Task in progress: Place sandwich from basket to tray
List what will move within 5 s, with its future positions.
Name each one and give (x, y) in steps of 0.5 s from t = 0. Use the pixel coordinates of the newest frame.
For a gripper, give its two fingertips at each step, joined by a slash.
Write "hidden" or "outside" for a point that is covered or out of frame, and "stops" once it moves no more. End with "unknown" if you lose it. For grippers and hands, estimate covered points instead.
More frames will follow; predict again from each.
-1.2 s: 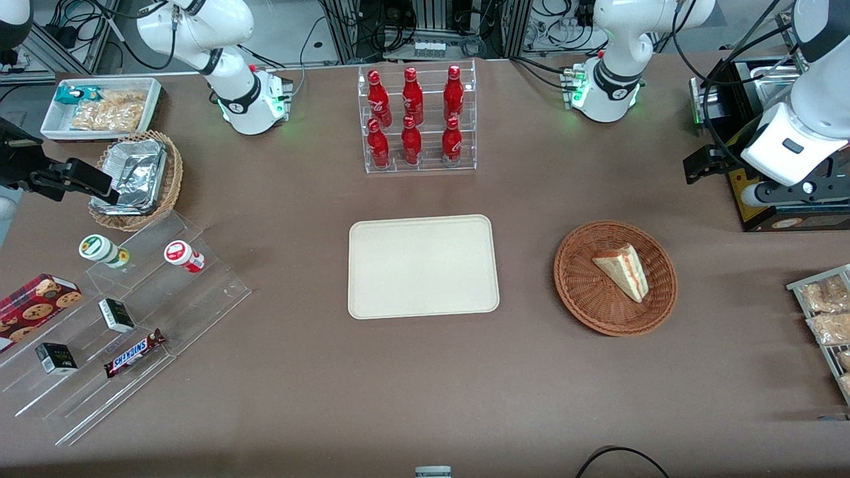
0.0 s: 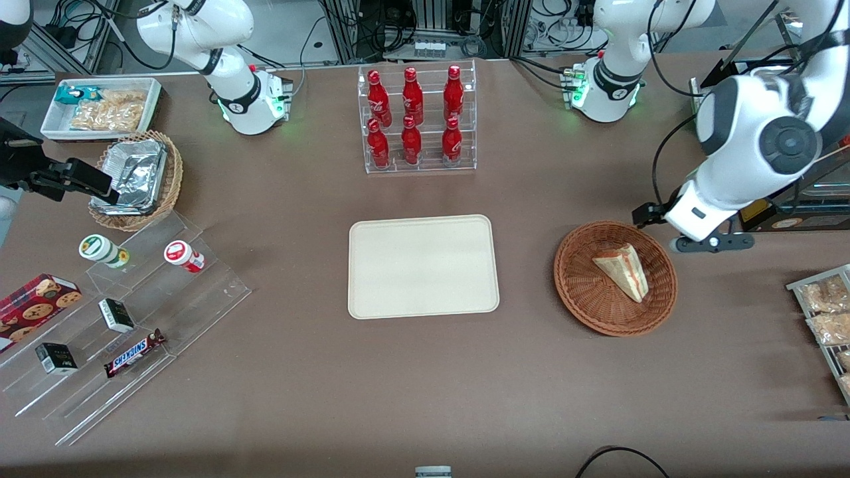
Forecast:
wedge sandwich: (623, 271) (623, 271) (623, 271) (623, 271) (624, 269) (600, 264) (545, 266) (478, 273) (439, 272) (428, 274) (428, 274)
gripper: (640, 224)/(684, 222) (623, 243)/(660, 234) (615, 265)/(640, 242) (612, 270)/(632, 245) (617, 259)/(627, 249) (603, 249)/(610, 245) (544, 239)/(550, 238) (477, 247)/(482, 247) (433, 248)/(438, 247) (424, 254)/(429, 253) (411, 258)/(434, 252)

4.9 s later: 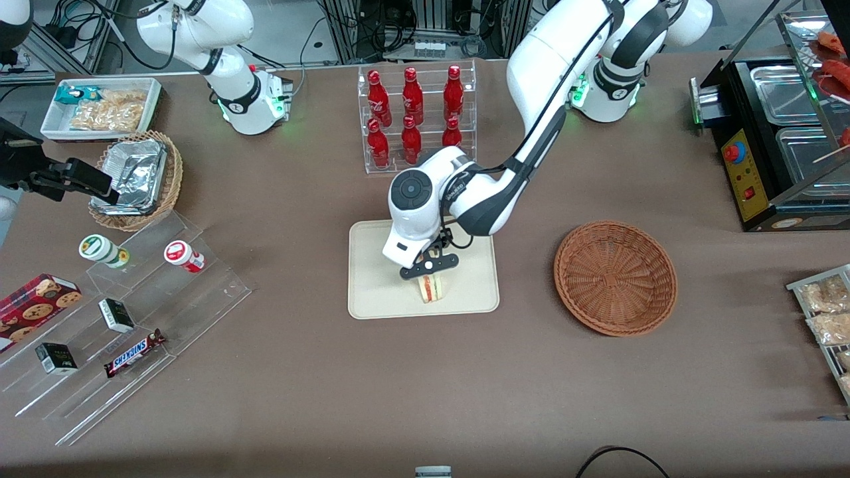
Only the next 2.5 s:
gripper: (414, 258)/(433, 252) (420, 250)/(457, 239) (492, 264)/(531, 251) (557, 250)/(600, 243) (620, 209)/(667, 208) (675, 184)/(726, 184)

